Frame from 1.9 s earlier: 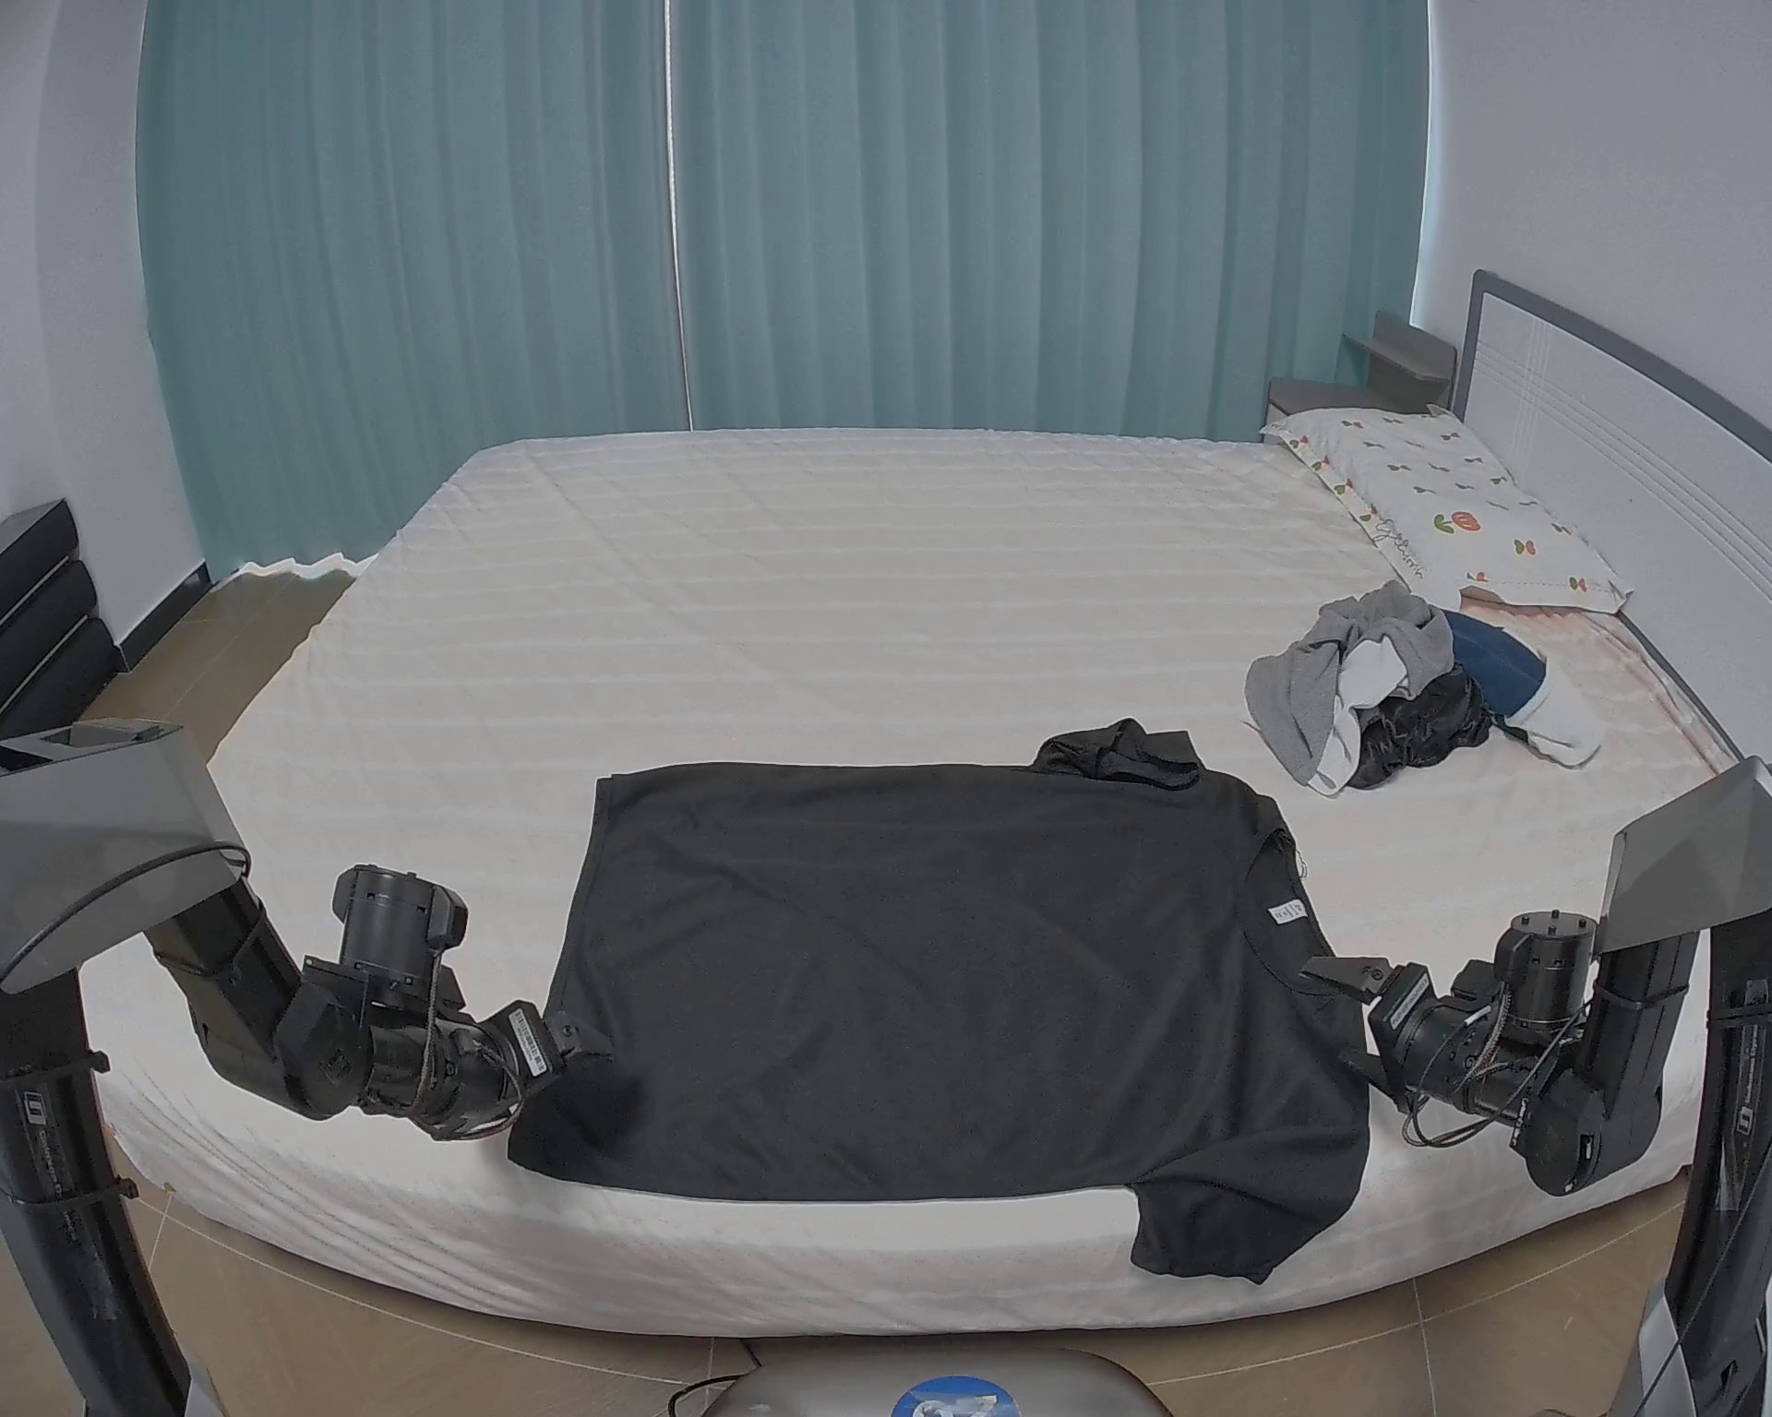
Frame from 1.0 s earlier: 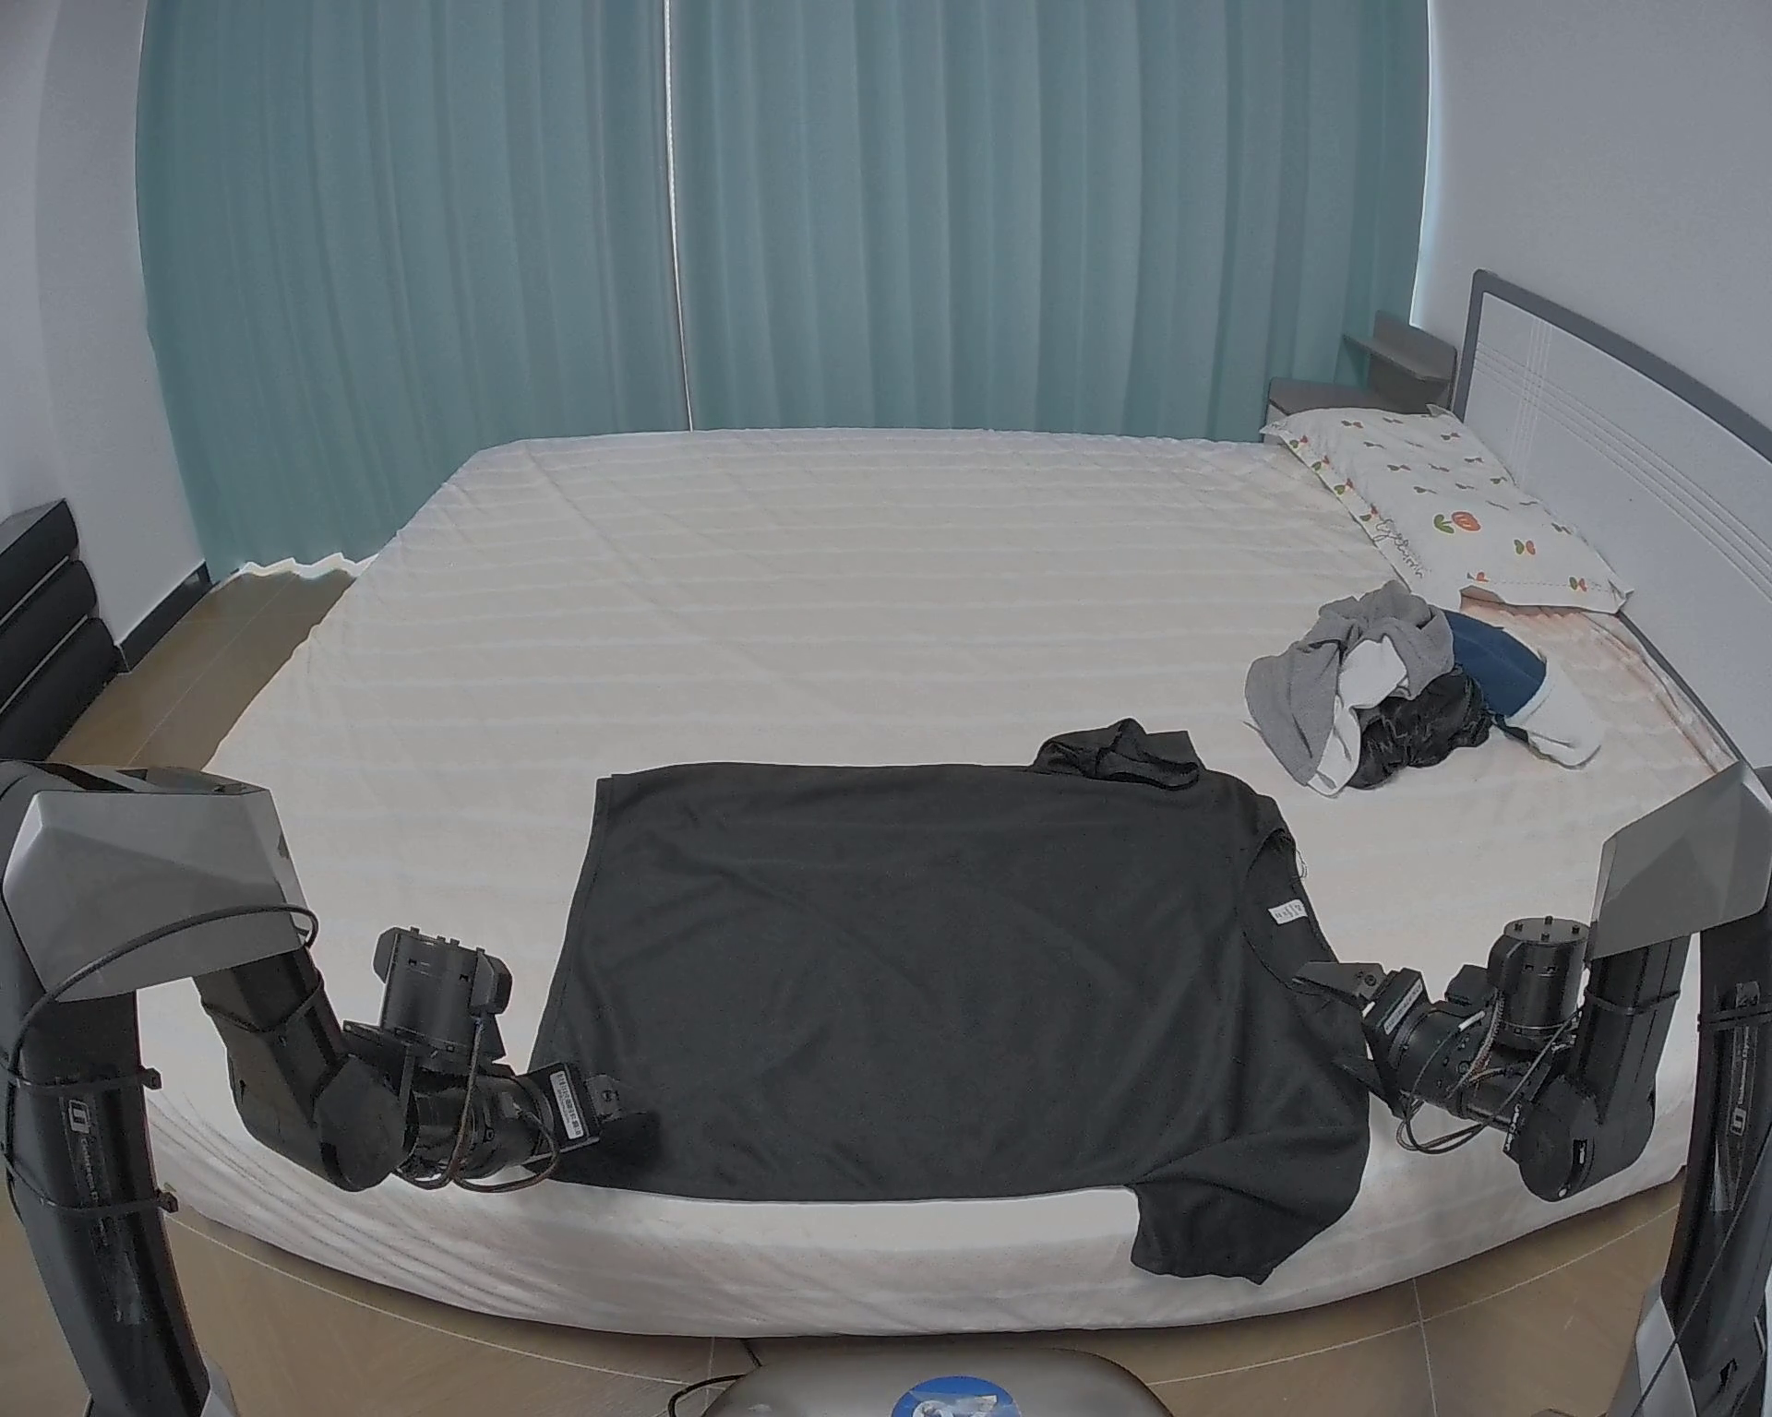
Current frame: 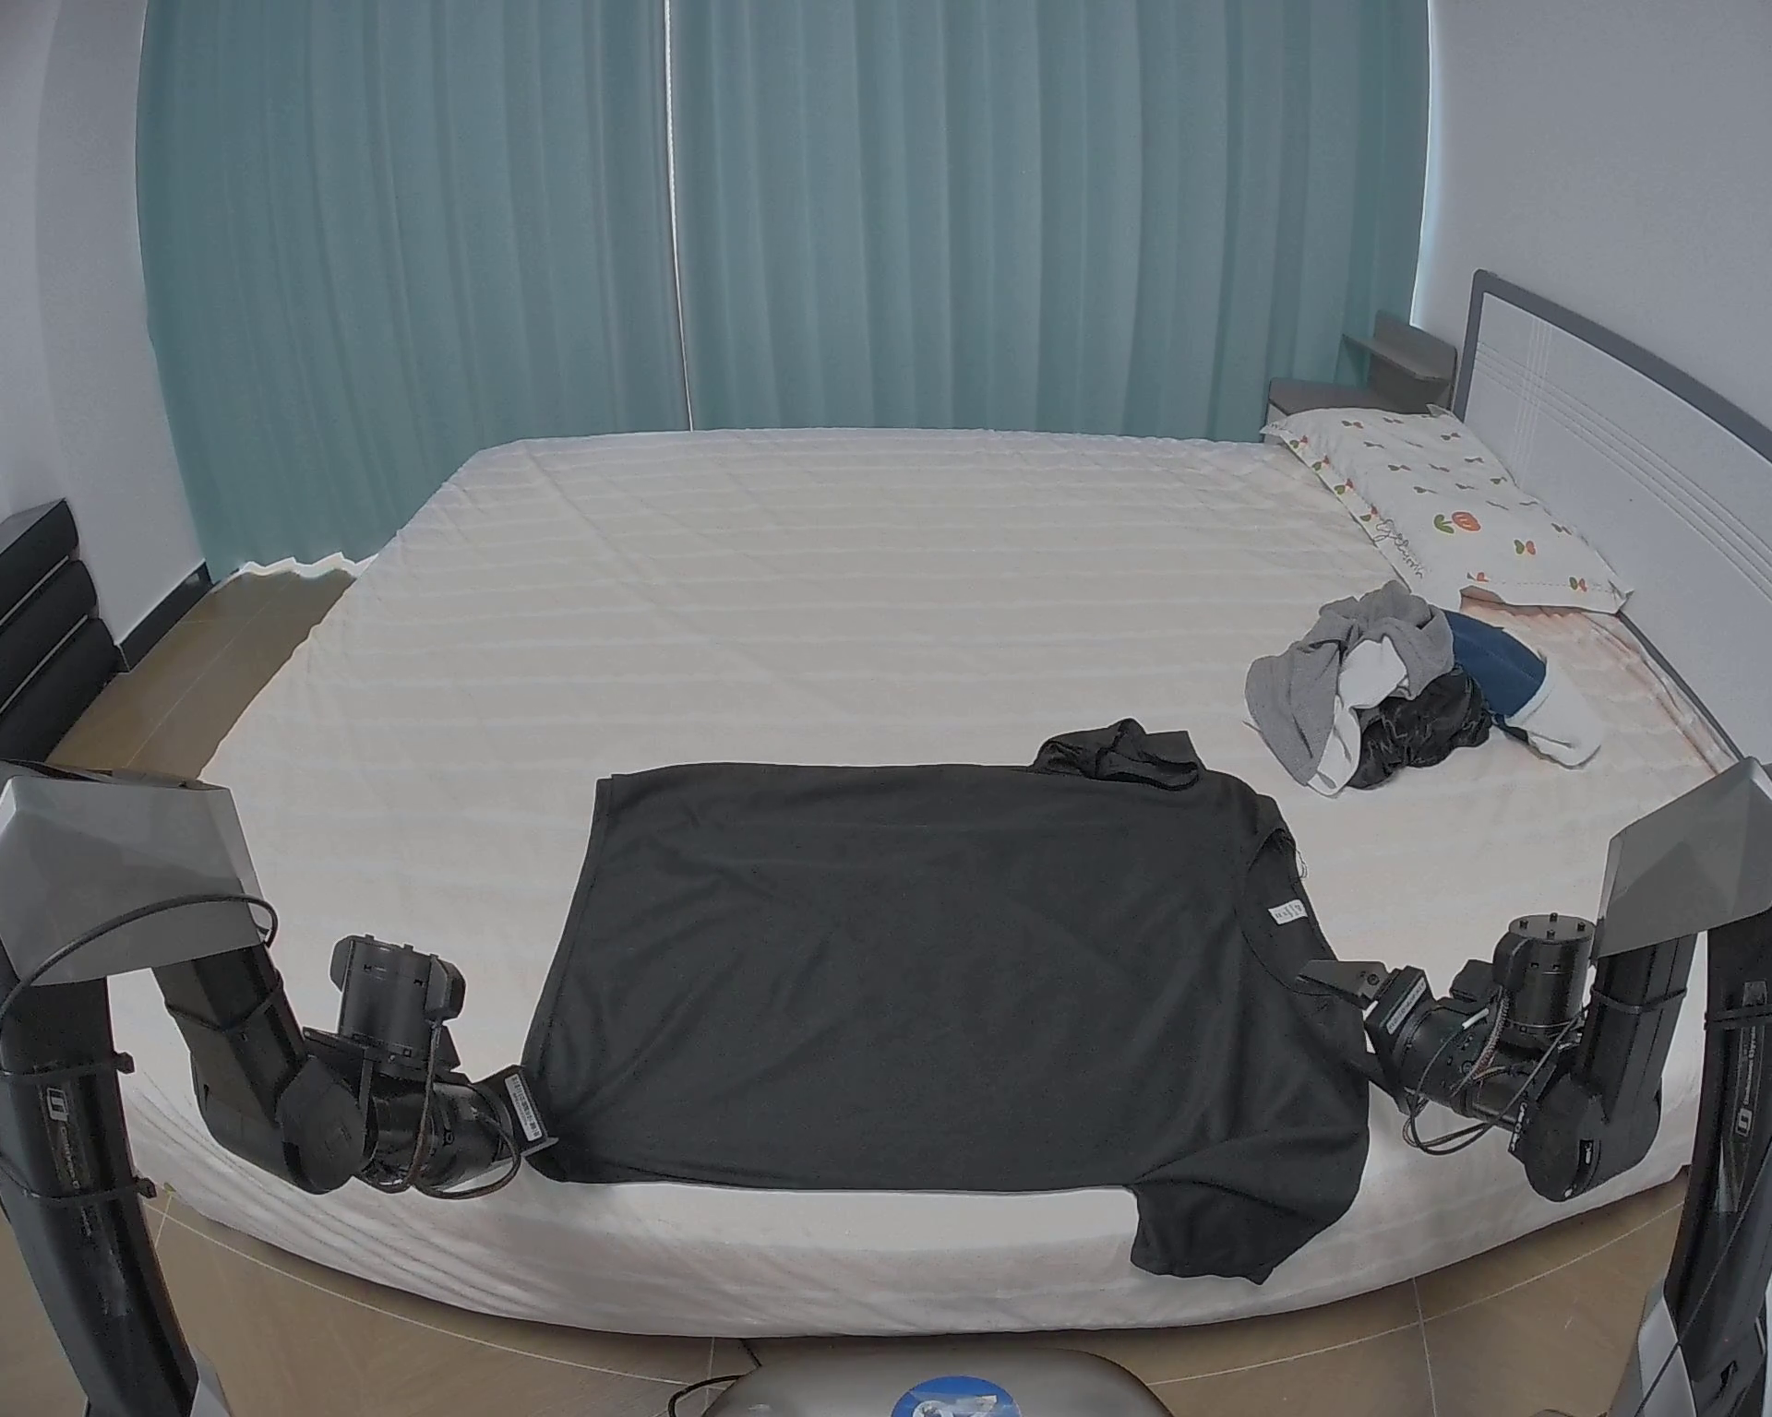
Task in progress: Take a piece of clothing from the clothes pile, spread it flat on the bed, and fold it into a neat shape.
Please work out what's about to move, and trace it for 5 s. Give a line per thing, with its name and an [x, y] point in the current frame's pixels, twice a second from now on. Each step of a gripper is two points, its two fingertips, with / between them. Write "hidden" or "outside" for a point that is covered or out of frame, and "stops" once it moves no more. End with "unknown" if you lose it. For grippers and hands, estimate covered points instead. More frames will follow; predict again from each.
robot's left gripper: [540, 1130]/[546, 1127] [551, 1118]/[556, 1114] [551, 1114]/[556, 1111] [551, 1112]/[556, 1108] [552, 1098]/[556, 1094] [552, 1098]/[557, 1094] [552, 1098]/[556, 1094] [552, 1098]/[557, 1094] [550, 1096]/[554, 1092] [534, 1079]/[538, 1075] [508, 1108]/[512, 1104]
robot's right gripper: [1311, 961]/[1350, 1040] [1332, 986]/[1389, 1045] [1318, 1018]/[1379, 1072] [1347, 1029]/[1351, 1033] [1346, 954]/[1349, 957] [1331, 964]/[1388, 1022] [1310, 1052]/[1373, 1092] [1277, 1086]/[1342, 1120] [1323, 1106]/[1326, 1108] [1333, 1110]/[1336, 1111] [1358, 1147]/[1362, 1148]

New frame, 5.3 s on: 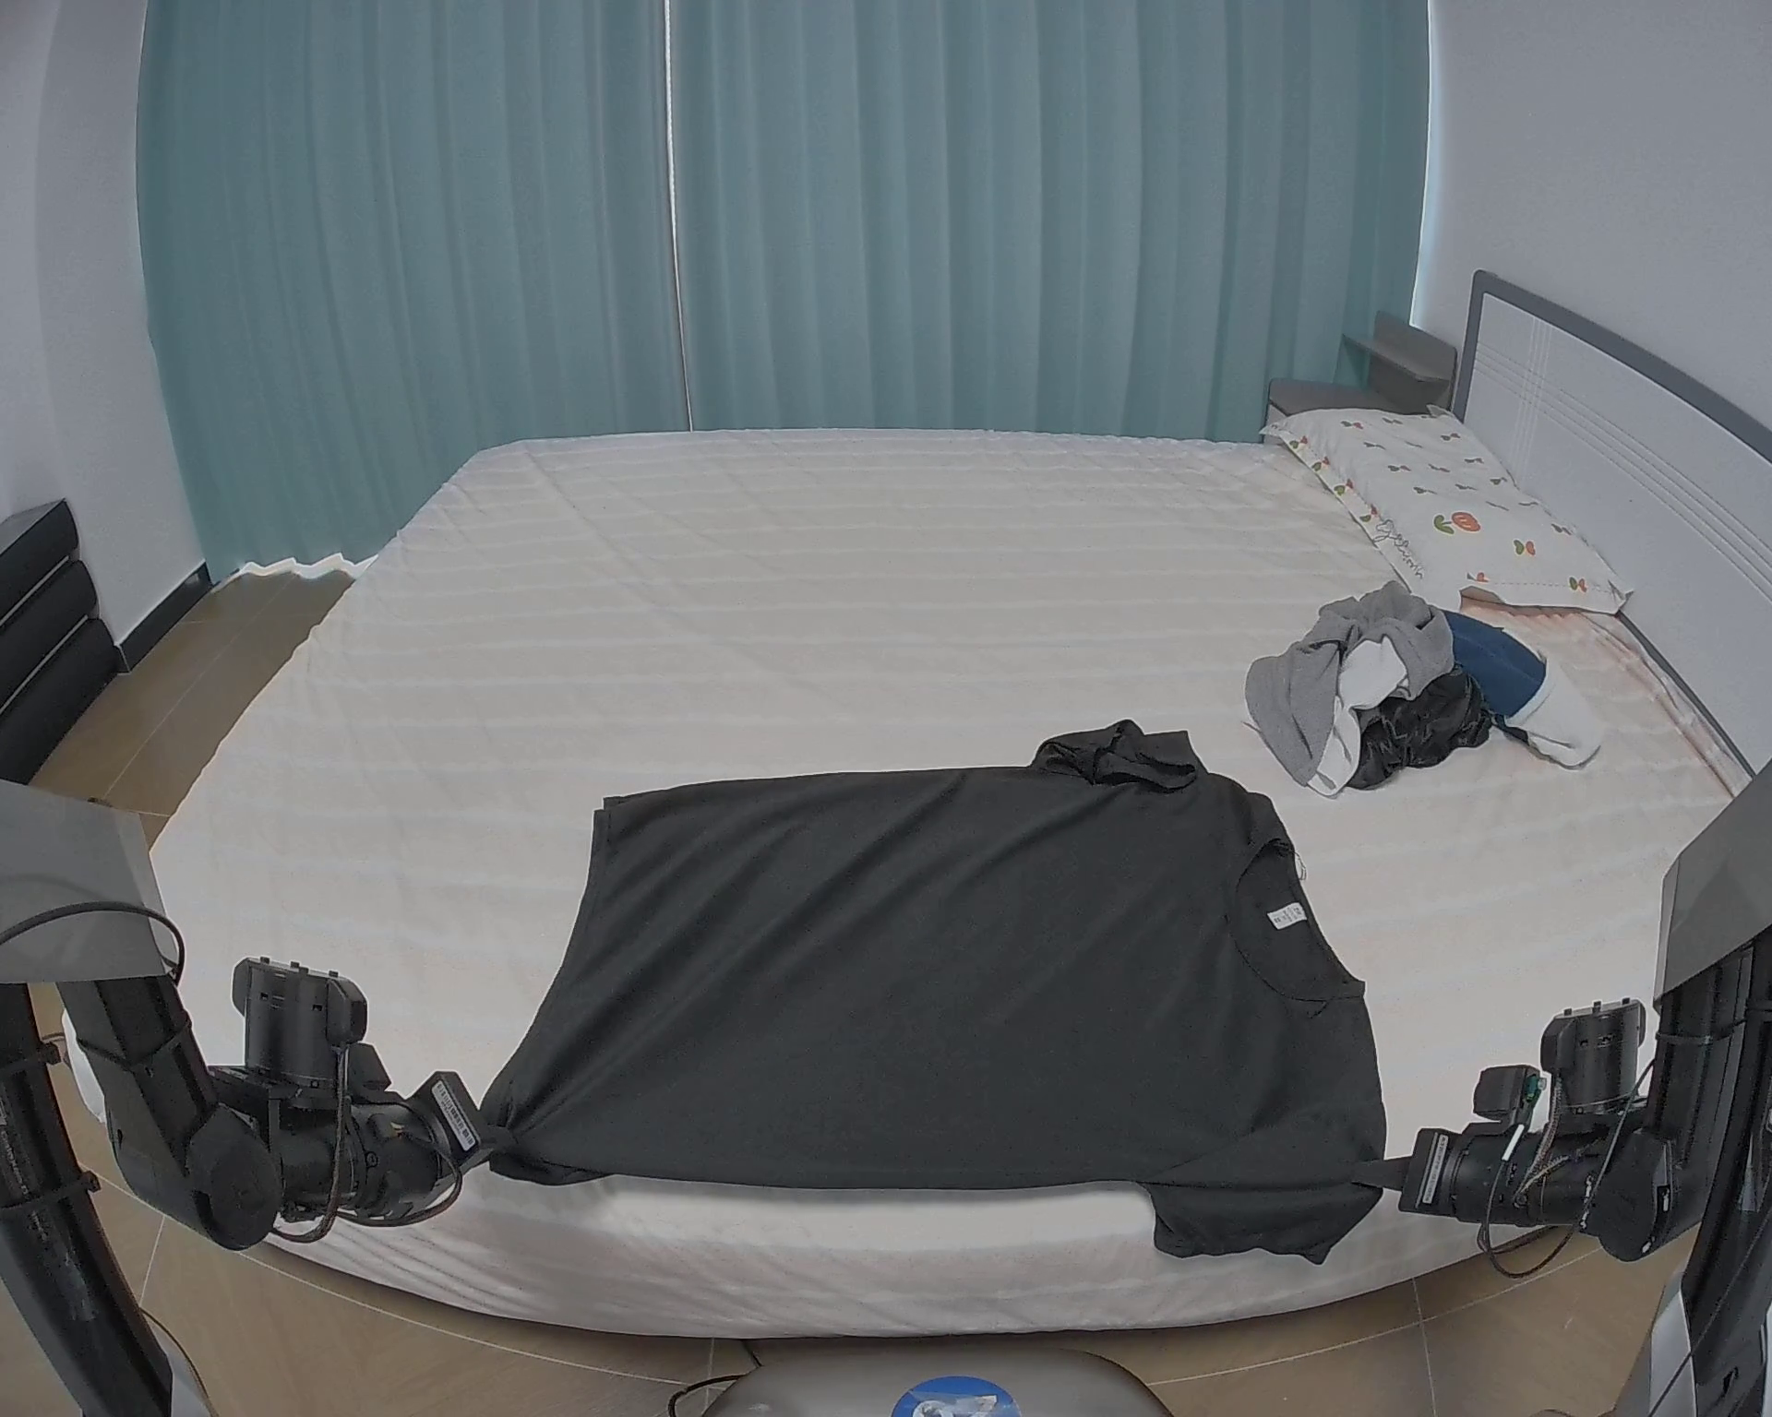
black T-shirt: [961, 985] [959, 1016] [957, 1045] [953, 1066] [946, 1033] [943, 1003] [941, 997] stops
robot's left gripper: [504, 1144]/[508, 1140] [485, 1167]/[490, 1165] [475, 1220]/[481, 1218] [467, 1248]/[473, 1247] [470, 1181]/[474, 1177] [485, 1064]/[488, 1058] [510, 1036]/[513, 1030] [509, 1015]/[512, 1009] [526, 1027]/[535, 1010] [504, 1069]/[549, 959] [497, 1072]/[535, 956]
robot's right gripper: [1363, 1164]/[1367, 1165] [1376, 1208]/[1380, 1208] [1391, 1227]/[1395, 1226] [1396, 1241]/[1400, 1240] [1390, 1150]/[1395, 1150] [1367, 1015]/[1371, 1016] [1337, 973]/[1341, 975] [1324, 963]/[1327, 966] [1310, 955]/[1314, 959] [1279, 915]/[1329, 984] [1255, 943]/[1320, 1010]

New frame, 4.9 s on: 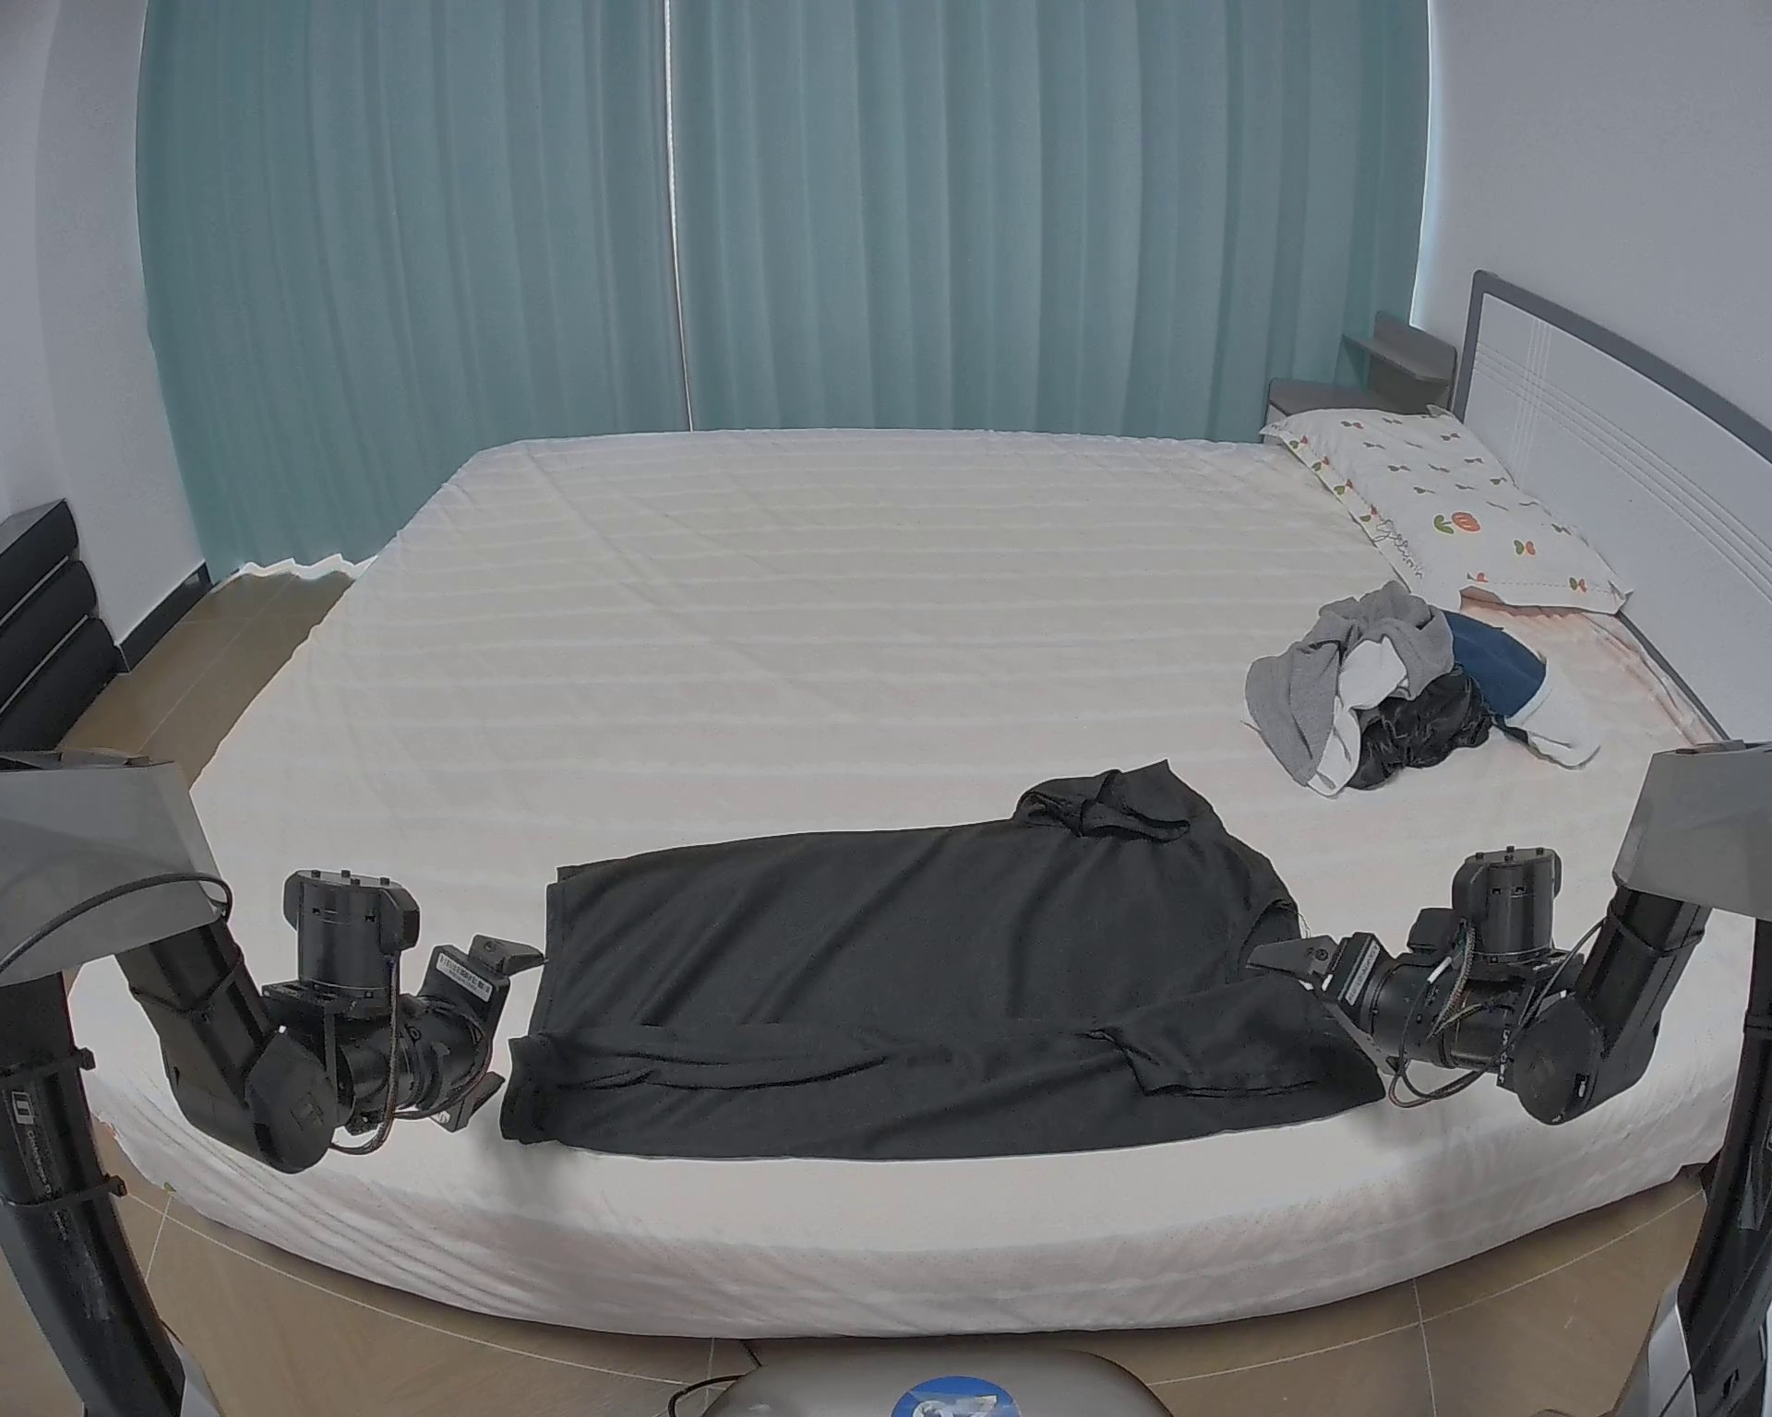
black T-shirt: [941, 988] [941, 988] [941, 988] [941, 988] [941, 988] [941, 988] [941, 988] [941, 988] [941, 988] [942, 998] [944, 1039]
robot's right gripper: [1260, 944]/[1323, 1011] [1232, 979]/[1296, 1064] [1209, 1006]/[1275, 1087] [1201, 1020]/[1272, 1098] [1213, 1030]/[1259, 1079] [1245, 1050]/[1249, 1054] [1267, 1035]/[1271, 1040] [1274, 1050]/[1278, 1054] [1238, 1021]/[1315, 1096] [1254, 910]/[1323, 991] [1254, 955]/[1316, 1034]

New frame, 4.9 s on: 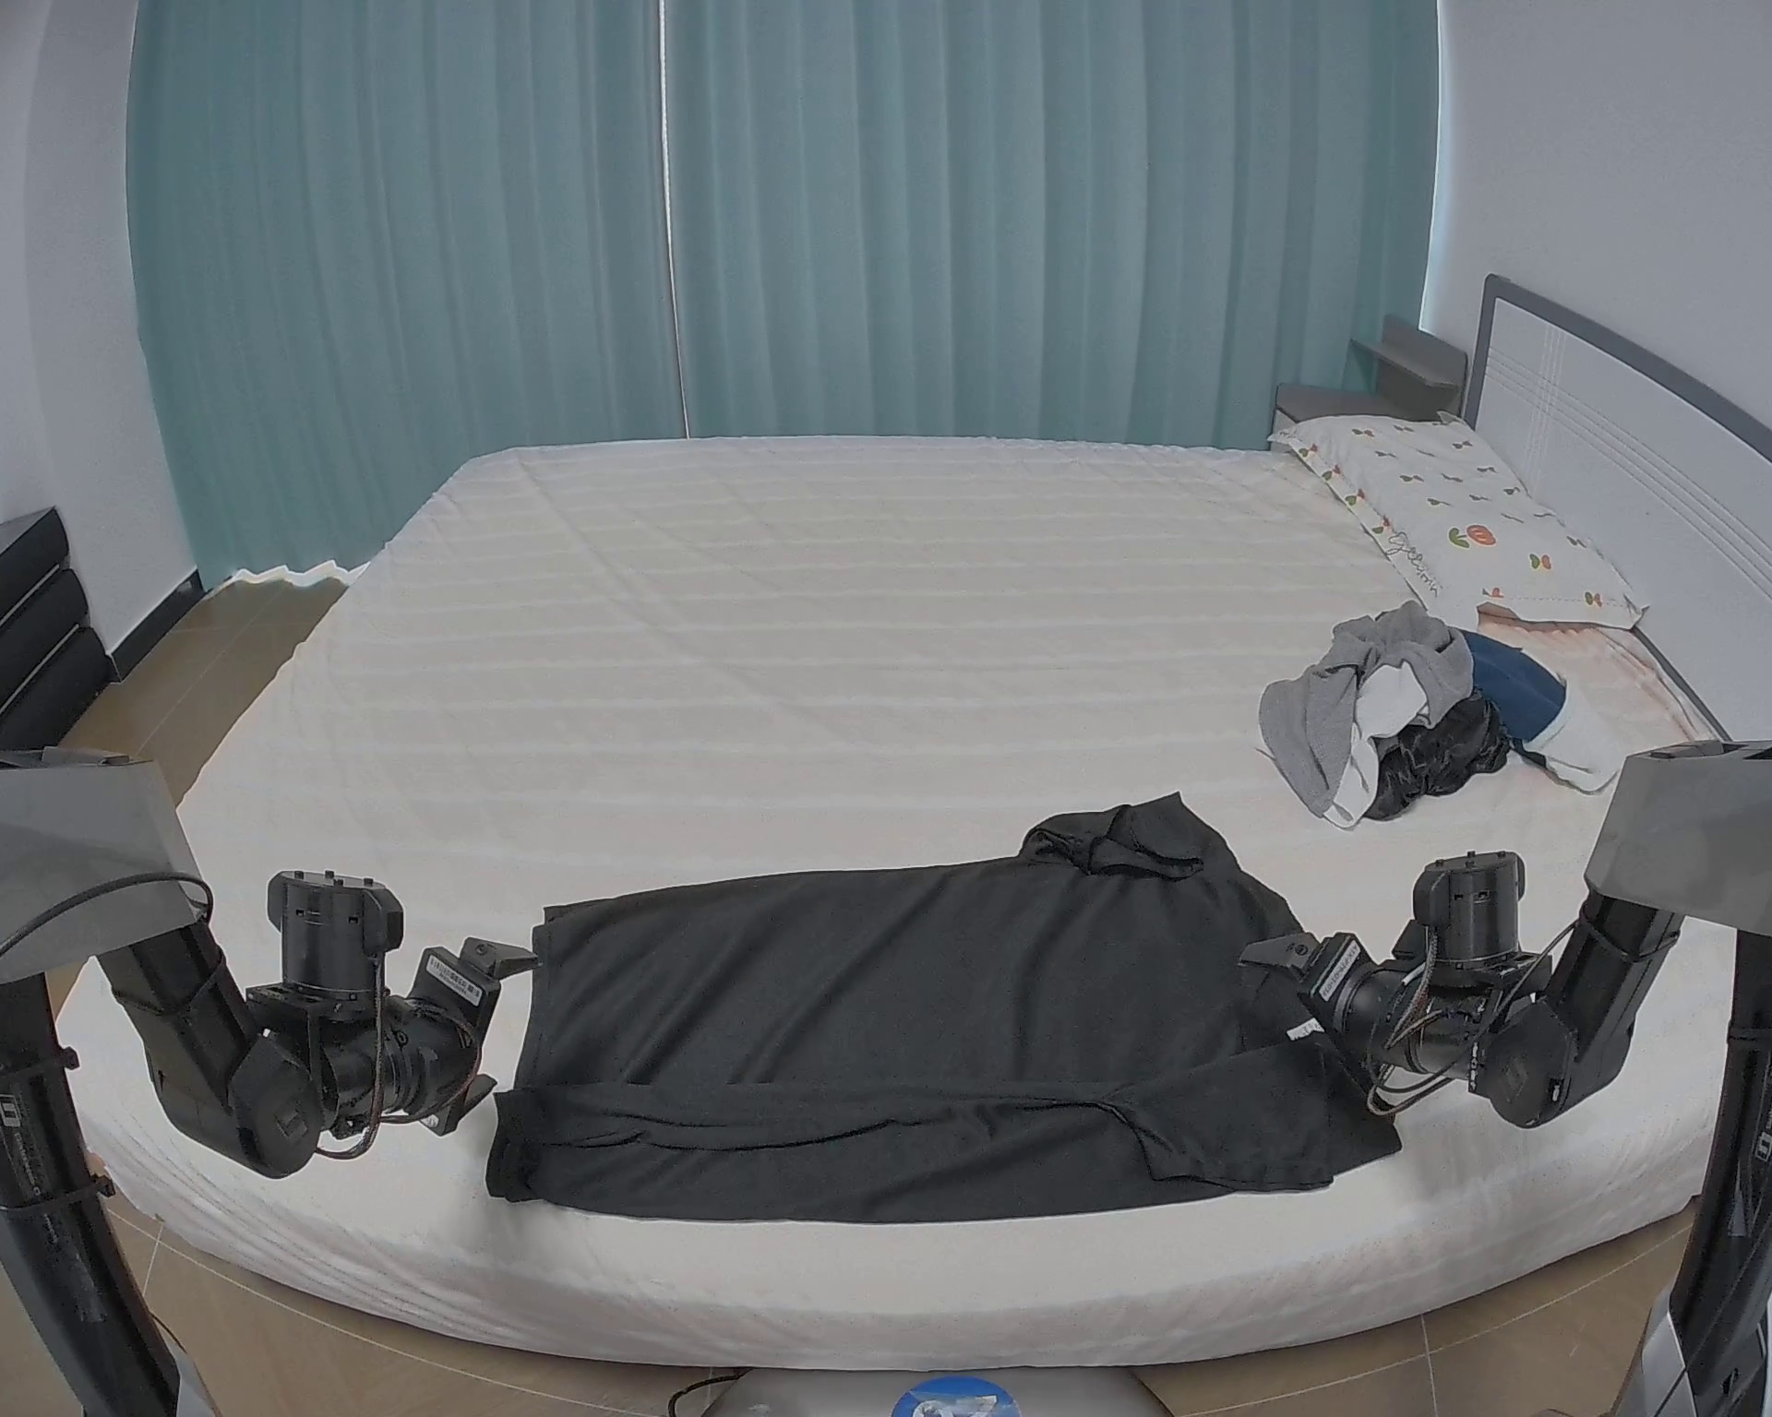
robot's left gripper: [492, 1077]/[533, 963] [516, 1126]/[573, 1019] [595, 1139]/[671, 1041] [630, 1157]/[729, 1081] [606, 1119]/[699, 1043] [544, 1031]/[608, 934] [503, 1005]/[546, 897] [502, 1045]/[570, 958] [497, 1048]/[572, 972] [512, 1072]/[580, 1019] [526, 1056]/[531, 1052]
robot's right gripper: [1252, 947]/[1314, 1026] [1255, 964]/[1314, 1044] [1239, 976]/[1295, 1061] stops

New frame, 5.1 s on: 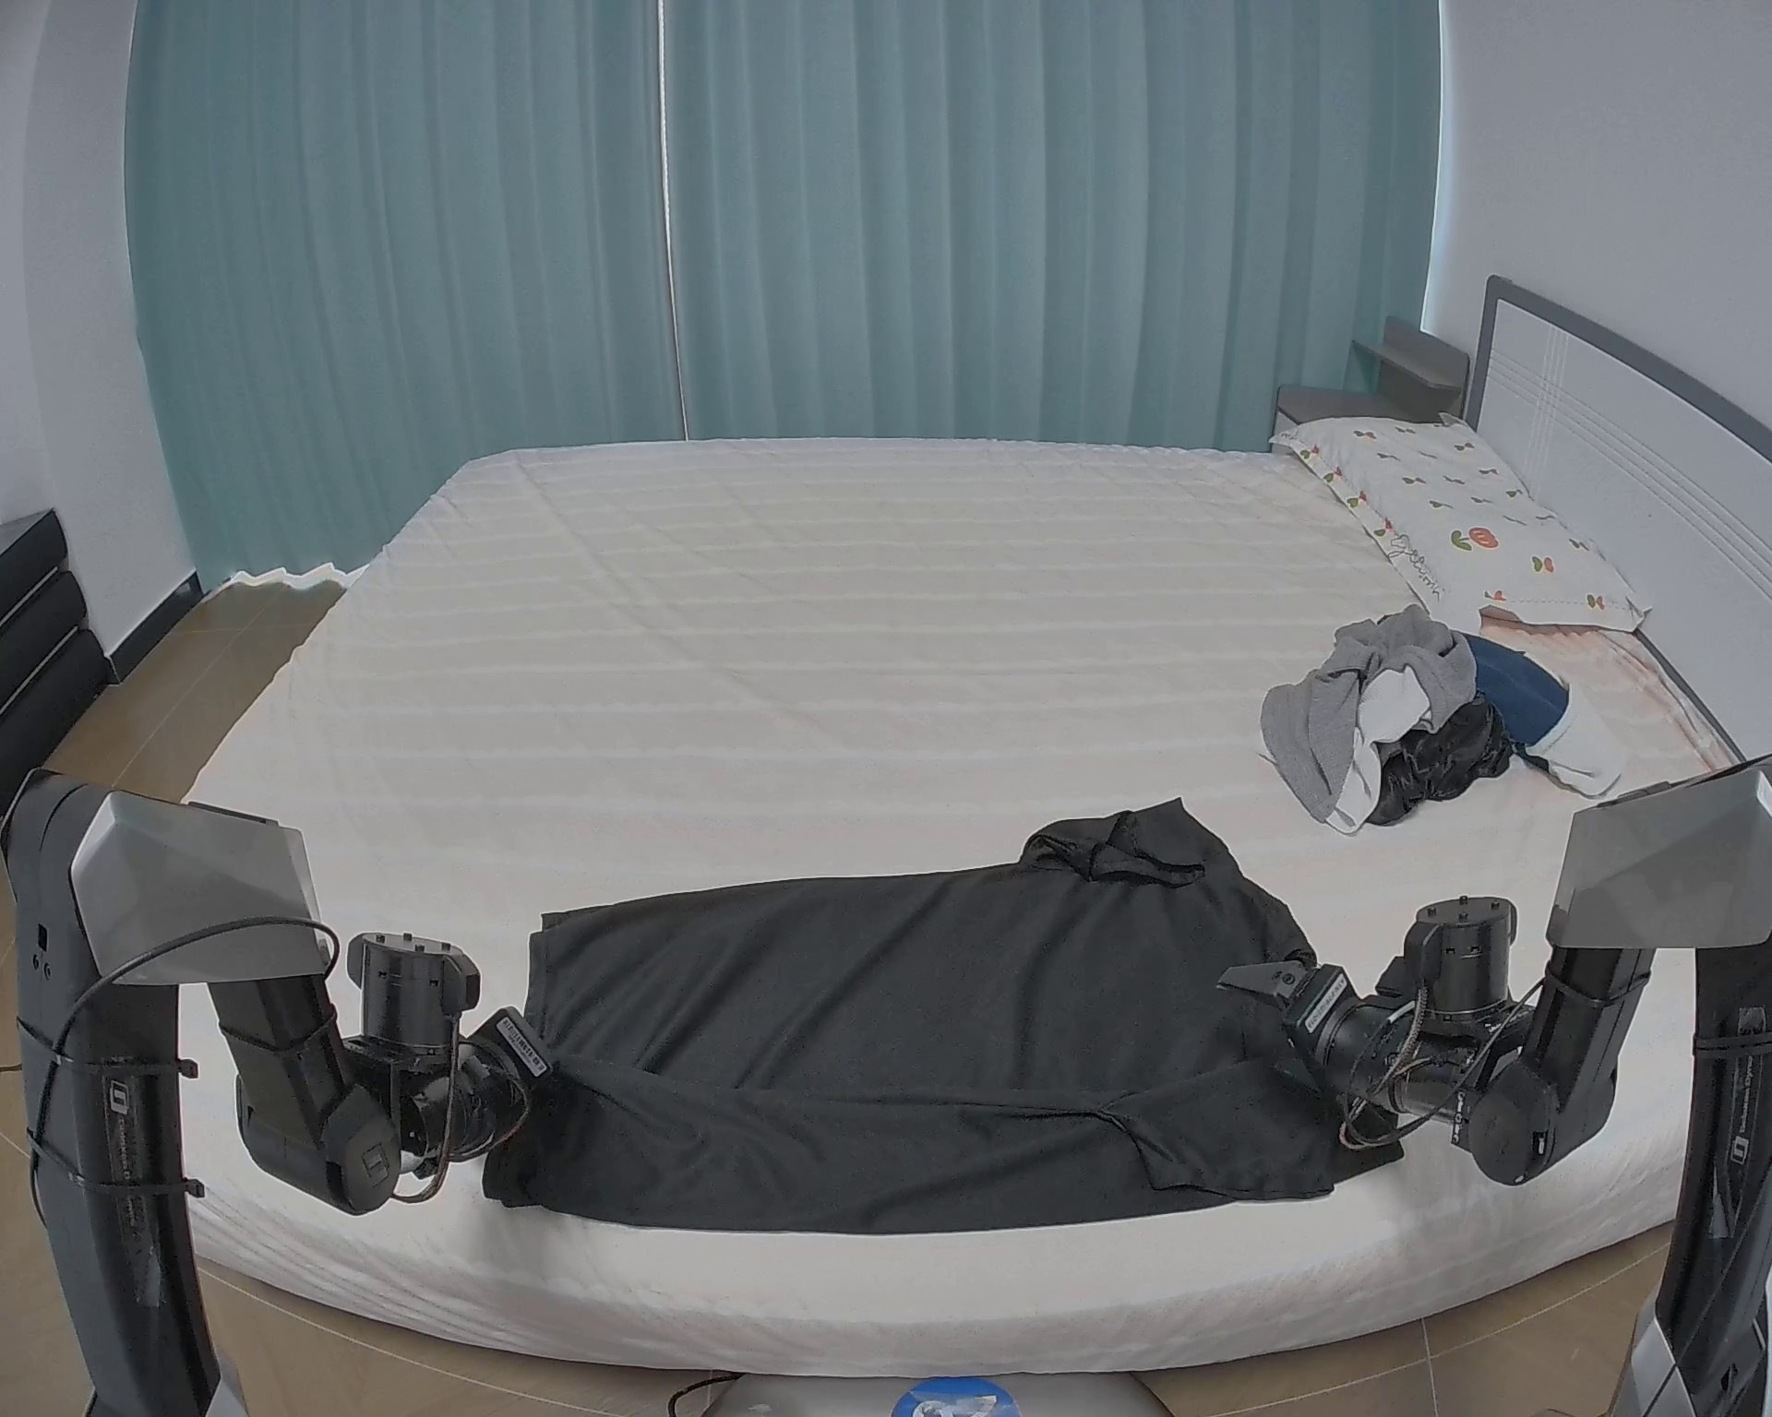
robot's left gripper: [525, 1059]/[530, 1055] [524, 1056]/[528, 1052] [524, 1055]/[528, 1050] [524, 1055]/[528, 1050] [524, 1055]/[528, 1050] [522, 1053]/[526, 1049] [502, 1053]/[506, 1048] [492, 1052]/[496, 1047] [491, 1037]/[494, 1032] [494, 1026]/[498, 1021] [483, 1068]/[524, 1012]
robot's right gripper: [1231, 965]/[1282, 1049] [1248, 926]/[1312, 991] [1269, 987]/[1331, 1028] [1274, 1016]/[1335, 1049] [1301, 1038]/[1316, 1045] [1313, 1021]/[1317, 1023] [1317, 986]/[1320, 988] [1331, 966]/[1334, 968] [1336, 952]/[1338, 955] [1327, 951]/[1329, 954] [1313, 976]/[1320, 982]

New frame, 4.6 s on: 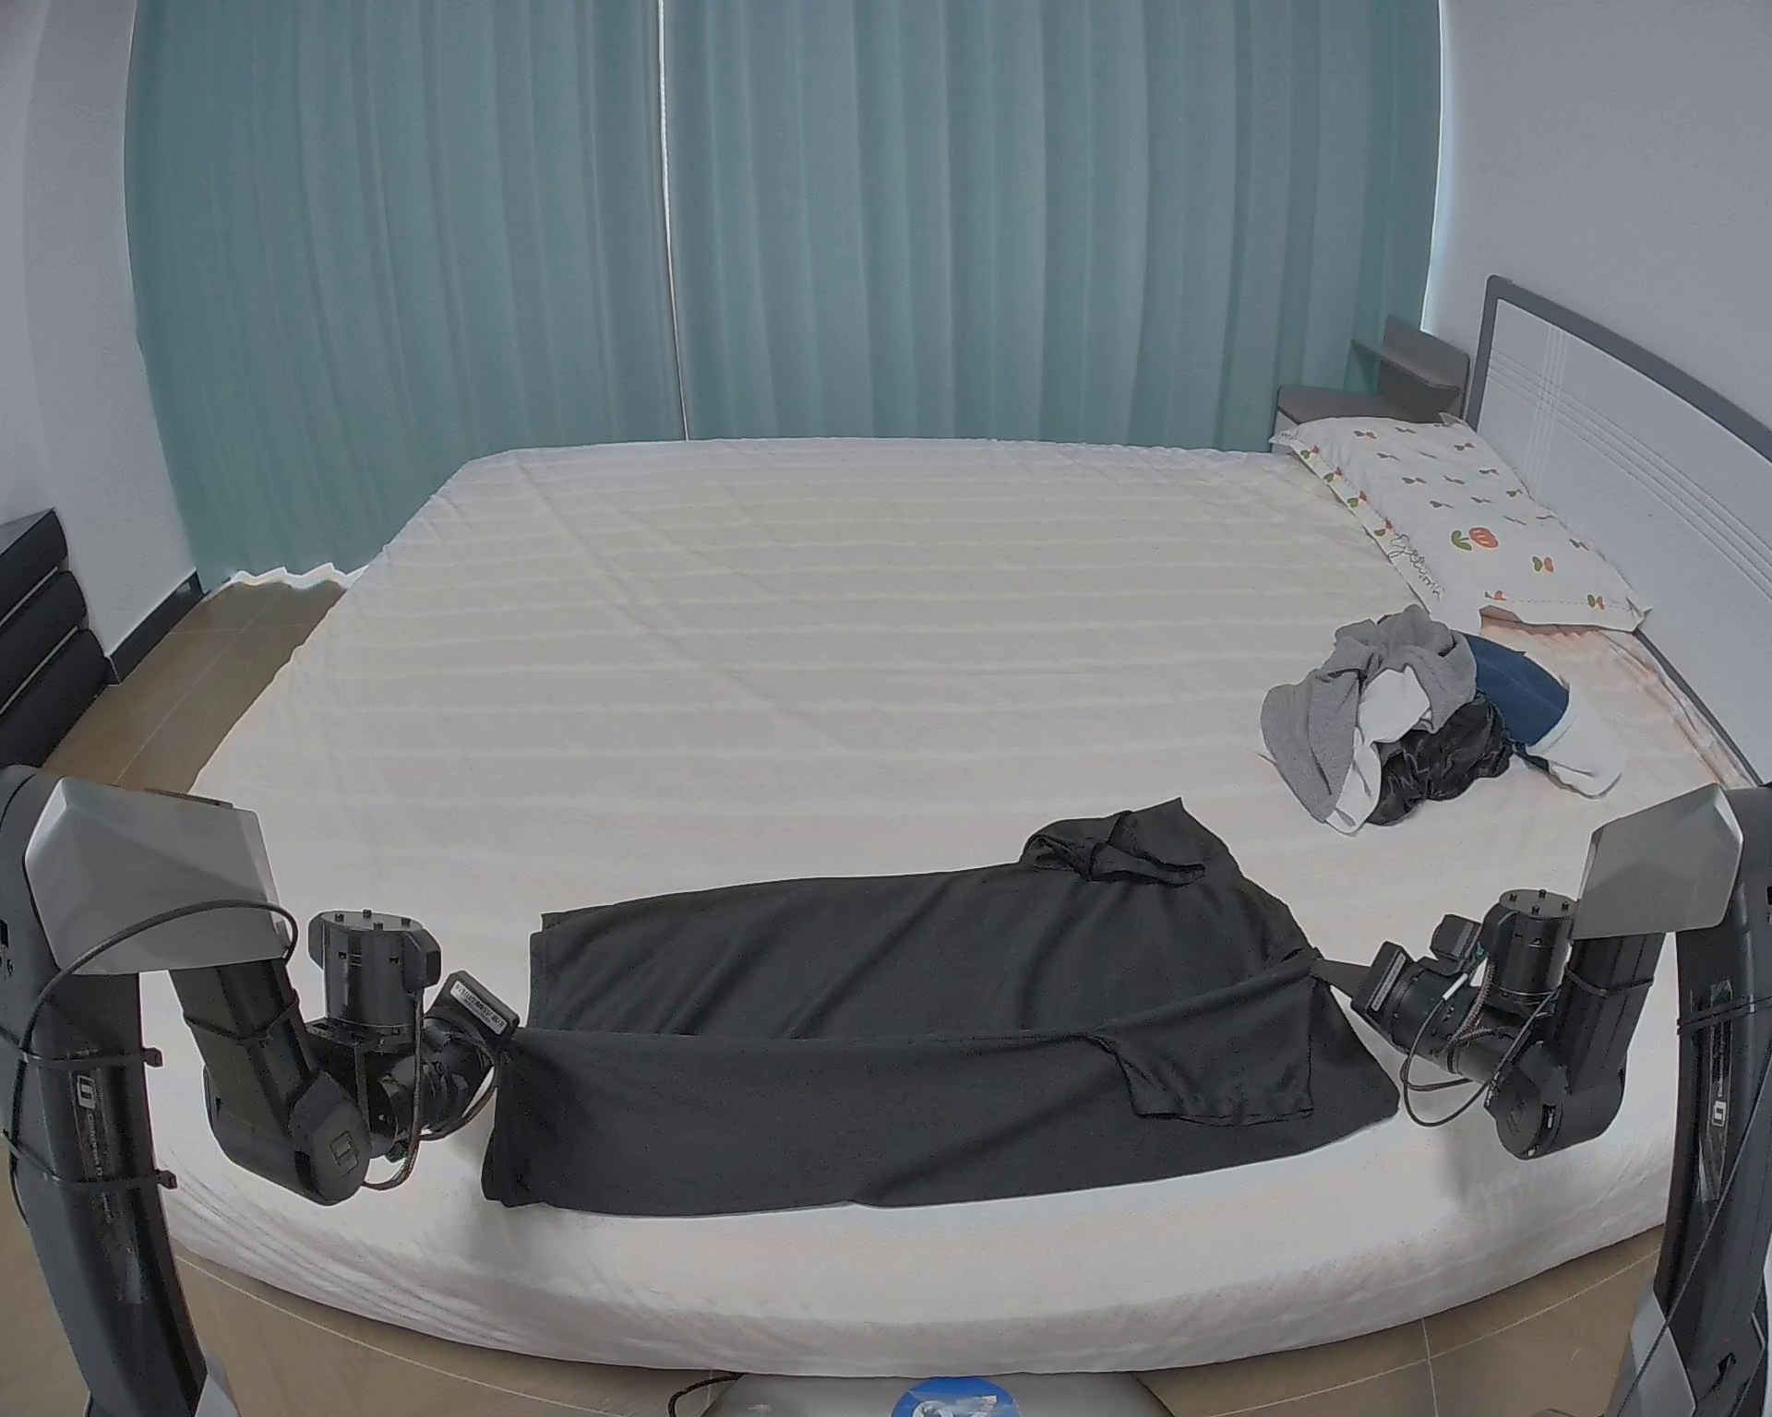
black T-shirt: [939, 1030] [939, 1030] [933, 1030] [919, 1030] [905, 1030] [903, 1044] [903, 1067] stops
robot's left gripper: [496, 1029]/[499, 1024] [475, 1080]/[534, 999] [469, 1077]/[531, 986] [472, 1074]/[531, 980] [469, 1063]/[527, 967] [443, 1019]/[487, 913] [441, 1001]/[489, 901] [461, 957]/[530, 880] [469, 982]/[537, 910] [497, 948]/[505, 939] [464, 937]/[467, 933]
robot's right gripper: [1324, 955]/[1327, 958] [1305, 970]/[1325, 988] [1297, 937]/[1341, 994] stops

